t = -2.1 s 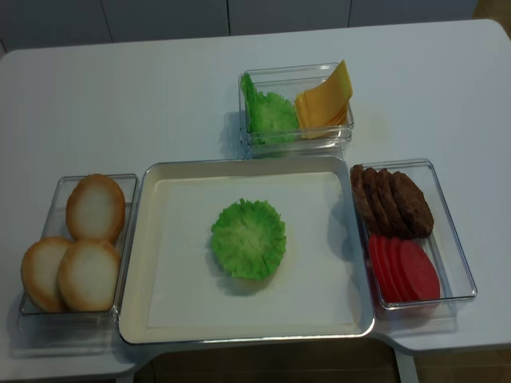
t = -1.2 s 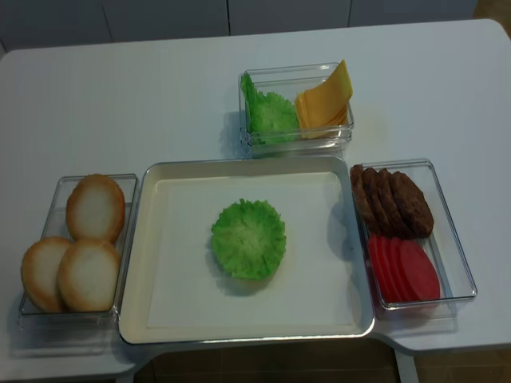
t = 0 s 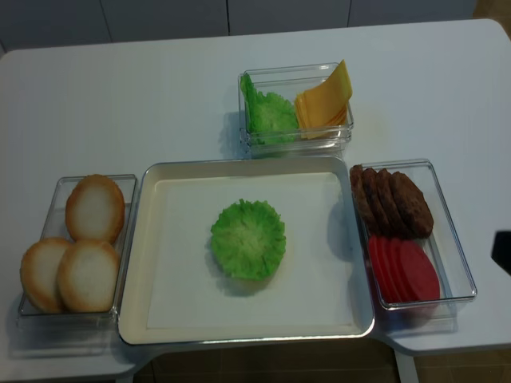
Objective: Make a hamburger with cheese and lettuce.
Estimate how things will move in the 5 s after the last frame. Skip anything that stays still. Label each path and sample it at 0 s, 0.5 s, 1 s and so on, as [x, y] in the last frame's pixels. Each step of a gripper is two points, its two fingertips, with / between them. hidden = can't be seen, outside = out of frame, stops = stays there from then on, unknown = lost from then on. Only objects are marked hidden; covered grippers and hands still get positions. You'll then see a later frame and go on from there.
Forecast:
red tomato slice: [379, 268] [379, 268] [379, 268] [379, 268] [379, 268] [379, 268] [380, 268] [381, 268] [383, 268] [381, 246] [366, 194]
black robot gripper: outside [470, 212]/[498, 223] [412, 225]/[440, 226] [368, 254]/[398, 245] [355, 272]/[385, 257] [357, 271]/[384, 257] [361, 269]/[383, 256] [366, 265]/[382, 255] [370, 260]/[381, 254] [371, 235]/[380, 231] [359, 178]/[369, 176]

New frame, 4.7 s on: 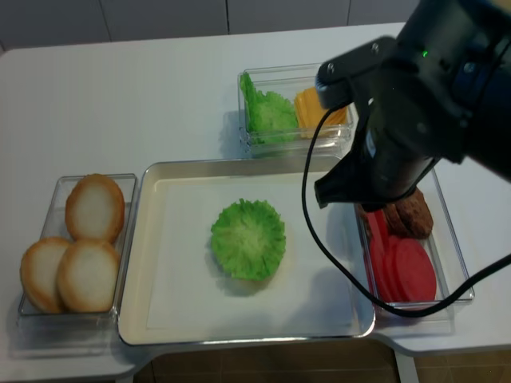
red tomato slice: [377, 225] [357, 173] [317, 192] [286, 211] [276, 219] [269, 224] [259, 233] [251, 242] stops
black robot gripper: [369, 212]/[378, 209] [350, 155]/[360, 152] [307, 179]/[316, 175] [273, 201]/[281, 195] [263, 208]/[271, 202] [255, 215]/[264, 209] [241, 225]/[262, 211] [228, 234]/[261, 213] [247, 211]/[281, 190] [372, 122]/[410, 120] [456, 163]/[500, 166]

